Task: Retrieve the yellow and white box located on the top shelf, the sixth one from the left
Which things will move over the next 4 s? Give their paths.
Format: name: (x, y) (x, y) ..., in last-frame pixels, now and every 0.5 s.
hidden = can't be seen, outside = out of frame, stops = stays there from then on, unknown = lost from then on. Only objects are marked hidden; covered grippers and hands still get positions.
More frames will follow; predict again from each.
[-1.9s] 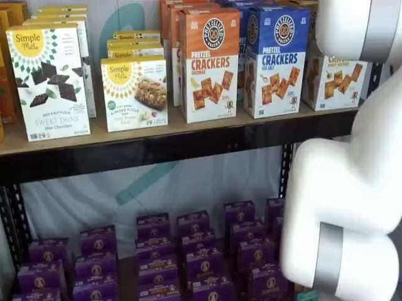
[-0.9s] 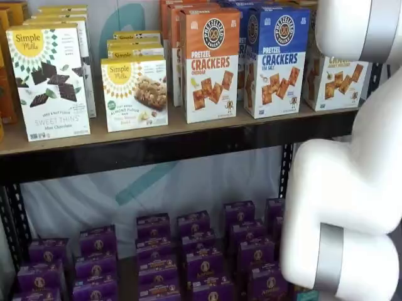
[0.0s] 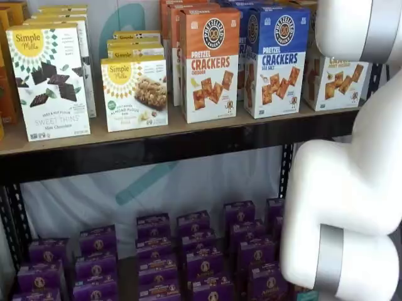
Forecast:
yellow and white pretzel crackers box: (337, 59) (338, 59) (339, 60) (340, 60) (341, 60) (342, 59) (344, 63) (346, 69) (347, 86)

